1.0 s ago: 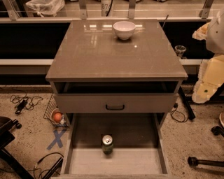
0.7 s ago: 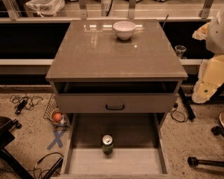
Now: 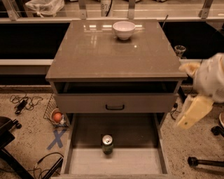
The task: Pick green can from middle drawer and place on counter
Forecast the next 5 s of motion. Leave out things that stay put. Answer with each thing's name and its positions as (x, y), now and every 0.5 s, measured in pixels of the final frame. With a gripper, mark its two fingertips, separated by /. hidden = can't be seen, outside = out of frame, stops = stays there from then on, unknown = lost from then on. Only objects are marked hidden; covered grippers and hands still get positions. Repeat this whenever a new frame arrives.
green can: (107, 144) (107, 144) (107, 144) (107, 144) (107, 144) (107, 144) (107, 144) (107, 144) (105, 145) (101, 142) (107, 122)
robot gripper: (176, 128)/(180, 68) (157, 141)/(166, 85) (139, 154)/(153, 103) (125, 162)/(143, 115) (121, 159)/(140, 116) (118, 154)/(132, 117) (113, 155)/(124, 122) (107, 158)/(116, 130) (98, 153)/(104, 137) (94, 148)/(99, 134) (100, 125)/(105, 113)

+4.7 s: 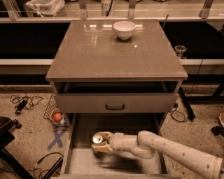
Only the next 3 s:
green can: (99, 141) (110, 112) (122, 83) (129, 59) (130, 45) (129, 45) (128, 47)
robot gripper: (92, 146)/(97, 134) (104, 114)/(109, 103) (116, 82)/(121, 72) (123, 56)/(129, 47) (123, 40)/(127, 33) (120, 42)/(125, 35) (120, 44)/(125, 37)

